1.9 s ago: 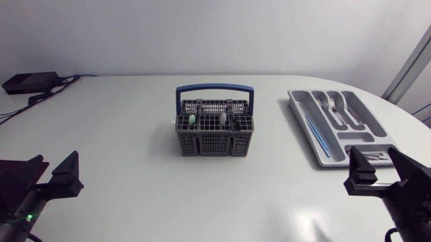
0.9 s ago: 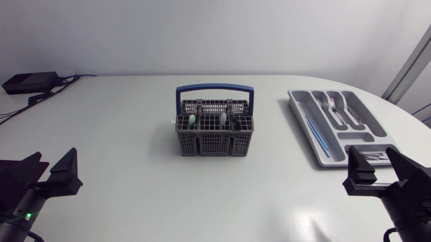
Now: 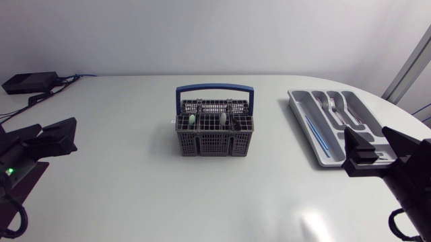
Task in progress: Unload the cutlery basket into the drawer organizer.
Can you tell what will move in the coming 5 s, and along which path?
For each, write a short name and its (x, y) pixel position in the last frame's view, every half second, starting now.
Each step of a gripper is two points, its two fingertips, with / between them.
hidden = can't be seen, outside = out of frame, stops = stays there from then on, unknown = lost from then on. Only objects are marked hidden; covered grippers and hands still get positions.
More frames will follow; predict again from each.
robot's left gripper: (45, 130)/(83, 124) (74, 125)/(113, 127) (108, 117)/(142, 126) (126, 104)/(158, 116) (145, 99)/(176, 111) (166, 91)/(196, 102) (184, 96)/(213, 106) (173, 103)/(200, 113) (174, 107)/(198, 115) (177, 115)/(197, 123) (182, 118)/(198, 124)
robot's right gripper: (342, 129)/(382, 130) (318, 116)/(358, 114) (291, 119)/(327, 112) (269, 118)/(301, 109) (262, 105)/(293, 96) (260, 107)/(290, 97) (258, 110)/(287, 99) (256, 115)/(285, 104) (253, 123)/(282, 110) (250, 128)/(278, 116) (249, 133)/(276, 121)

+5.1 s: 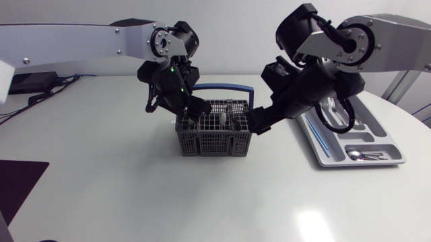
light green plastic spoon: (193, 129) (193, 129) (193, 129) (193, 129) (193, 128) (193, 127) (192, 123) (191, 117) (191, 112) (198, 114) (214, 128)
robot's left gripper: (182, 119)/(198, 125) (185, 121)/(197, 126) (189, 121)/(196, 124) (190, 122)/(195, 124) (190, 124)/(194, 125) (191, 124)/(193, 124) (193, 117)/(194, 118) (192, 113)/(194, 113) (191, 108)/(193, 109) (196, 109)/(197, 110) (210, 127)/(211, 128)
robot's right gripper: (249, 133)/(275, 121) (249, 136)/(276, 123) (250, 139)/(276, 126) (249, 140)/(276, 128) (249, 141)/(275, 128) (248, 144)/(274, 131) (248, 146)/(273, 132) (247, 146)/(273, 132) (249, 148)/(275, 133) (250, 144)/(275, 124) (248, 155)/(266, 126)

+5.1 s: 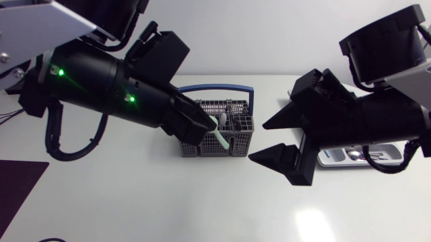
light green plastic spoon: (218, 131) (227, 143) (236, 154) (238, 157) (236, 159) (236, 166) (241, 171) (275, 160) (320, 147) (348, 145) (369, 143)
robot's left gripper: (213, 133)/(215, 134) (227, 157)/(228, 158) (230, 159)/(231, 160) (231, 160)/(232, 161) (232, 157)/(234, 159) (229, 152)/(238, 163) (218, 126)/(242, 148) (203, 110)/(230, 125) (198, 112)/(224, 127) (201, 110)/(227, 125) (201, 110)/(227, 125)
robot's right gripper: (248, 161)/(263, 128) (240, 185)/(247, 144) (232, 185)/(237, 152) (230, 171)/(232, 157) (229, 165)/(229, 164) (229, 169)/(229, 169) (233, 181)/(233, 181) (268, 166)/(268, 166) (319, 149)/(319, 149) (347, 147)/(347, 147) (364, 146)/(364, 146)

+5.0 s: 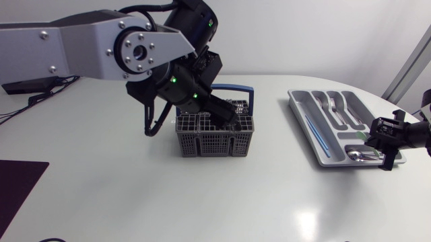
light green plastic spoon: (369, 143) (367, 154) (372, 157) (372, 157) (372, 157) (372, 157) (372, 157) (372, 157) (372, 157) hidden hidden
robot's left gripper: (201, 110)/(227, 125) (202, 112)/(227, 127) (211, 109)/(237, 124) (215, 106)/(241, 123) (212, 107)/(240, 123) (211, 113)/(239, 126) (212, 110)/(244, 118) (213, 124)/(249, 125) (215, 135)/(251, 132) (219, 140)/(251, 129) (223, 134)/(250, 120)
robot's right gripper: (364, 146)/(364, 146) (372, 149)/(375, 140) (369, 148)/(376, 129) (350, 140)/(361, 118) (325, 145)/(336, 120) (314, 152)/(324, 127) (313, 159)/(322, 134) (311, 163)/(319, 137) (306, 168)/(315, 142) (300, 173)/(309, 146) (296, 181)/(305, 154)

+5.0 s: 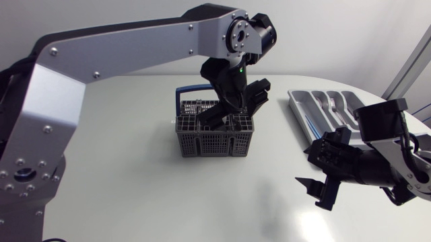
small metal spoon: (234, 132) (234, 132) (234, 132) (234, 132) (234, 132) (234, 132) (234, 132) (232, 129) (230, 125) (230, 118) (231, 113)
robot's left gripper: (223, 134)/(250, 120) (228, 134)/(245, 124) (231, 131)/(245, 123) (232, 133)/(243, 127) (231, 133)/(240, 128) (233, 131)/(239, 127) (234, 129)/(238, 127) (237, 126)/(237, 126) (236, 117)/(236, 117) (237, 110)/(237, 110) (236, 103)/(236, 103)
robot's right gripper: (296, 181)/(305, 154) (285, 185)/(295, 157) (273, 179)/(287, 152) (265, 178)/(281, 152) (264, 181)/(280, 154) (263, 185)/(278, 158) (263, 186)/(278, 158) (263, 186)/(278, 159) (263, 187)/(277, 160) stops

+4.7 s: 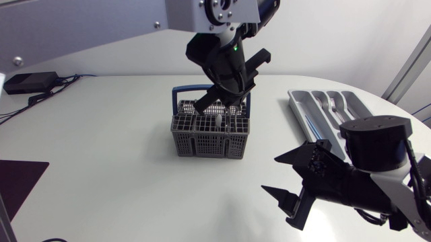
small metal spoon: (230, 116) (232, 111) (247, 113) (256, 117) (258, 120) (256, 122) (257, 127) (265, 132) (293, 136) (321, 139) (358, 136)
robot's left gripper: (238, 107)/(238, 107) (234, 100)/(234, 100) (247, 105)/(247, 105) (255, 109)/(256, 108) (256, 110)/(257, 110) (256, 114)/(258, 111) (253, 119)/(266, 106) (240, 116)/(268, 87) (213, 121)/(247, 97) (203, 120)/(239, 104) (194, 113)/(231, 105)
robot's right gripper: (261, 189)/(275, 161) (261, 186)/(276, 158) (250, 157)/(268, 130) (247, 132)/(263, 115) (250, 126)/(256, 120) (252, 123)/(252, 123) (250, 130)/(250, 130) (255, 138)/(255, 138) (277, 140)/(277, 140) (316, 140)/(316, 140) (351, 139)/(351, 139)

